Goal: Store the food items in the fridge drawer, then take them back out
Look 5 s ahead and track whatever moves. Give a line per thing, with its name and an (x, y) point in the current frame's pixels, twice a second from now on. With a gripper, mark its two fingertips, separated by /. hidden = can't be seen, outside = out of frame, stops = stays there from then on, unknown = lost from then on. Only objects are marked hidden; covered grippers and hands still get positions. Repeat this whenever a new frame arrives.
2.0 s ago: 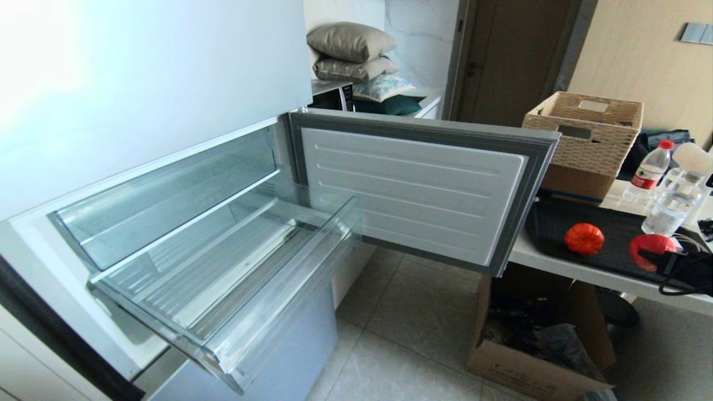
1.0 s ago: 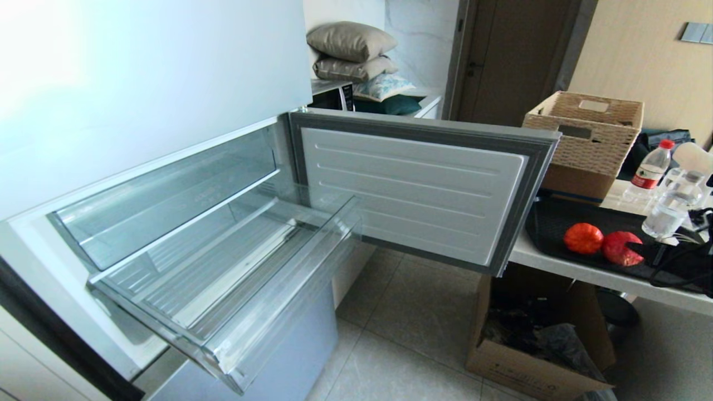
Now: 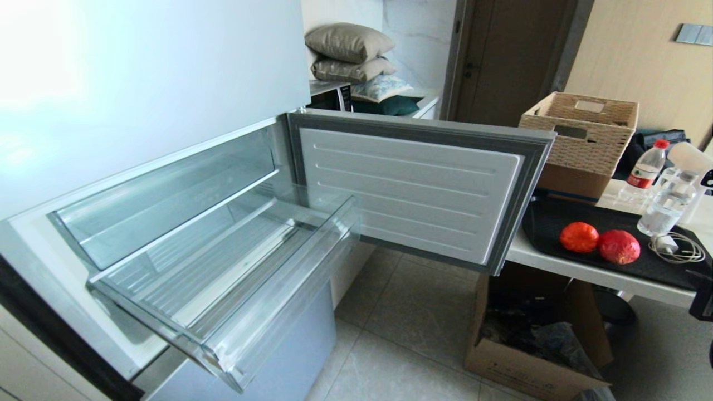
clear plastic fridge drawer: (232, 278) (320, 259) (414, 257) (508, 269) (522, 272) (533, 272) (509, 241) (499, 231) (499, 231) (490, 229) (431, 224)
silver fridge door: (416, 189) (517, 200) (606, 220) (656, 228) (663, 225) (671, 223) (671, 223) (671, 223) (671, 223) (666, 224) (635, 226)
black robot gripper: (685, 273)/(712, 255) (700, 277)/(712, 265) (696, 279)/(712, 268) (678, 293)/(710, 277) (631, 304)/(676, 283) (583, 312)/(639, 287) (514, 273)/(568, 257) (502, 281)/(557, 265) (561, 310)/(616, 289) (638, 312)/(684, 292) (677, 303)/(712, 288)

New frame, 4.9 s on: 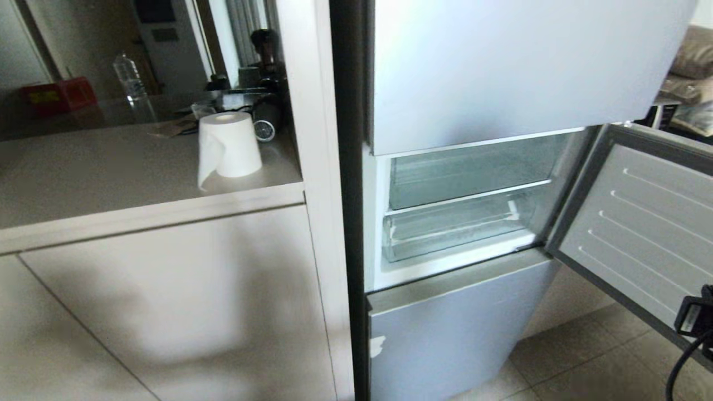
clear plastic fridge drawer: (456, 225) (363, 223) (321, 227) (282, 232) (254, 235) stops
silver fridge door: (648, 228) (598, 221) (557, 212) (517, 203) (488, 196) (488, 196) (488, 196) (489, 200) (463, 215) (394, 237) (326, 259)
black robot gripper: (677, 303)/(712, 288) outside outside outside outside (673, 177)/(712, 176) (647, 175)/(688, 174) (613, 188)/(657, 184) (571, 208)/(619, 198) (502, 220)/(560, 207) (434, 233)/(501, 216)

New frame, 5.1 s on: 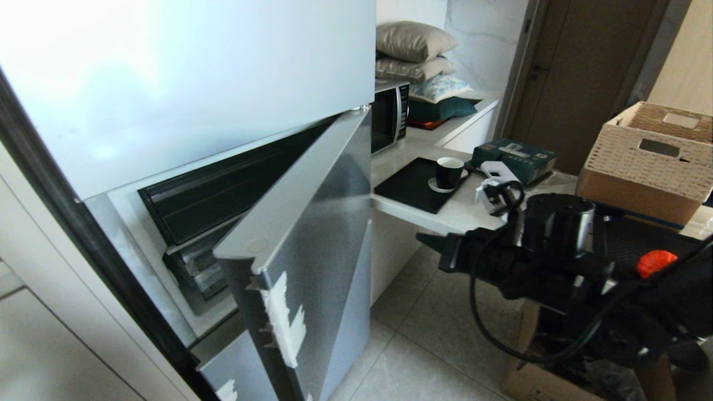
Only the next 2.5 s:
silver fridge door: (308, 265) (304, 263) (248, 231) (241, 227) stops
black robot gripper: (416, 236)/(486, 218) (338, 218)/(394, 203) (294, 229)/(349, 211) (327, 251)/(389, 229) (411, 281)/(490, 255) outside

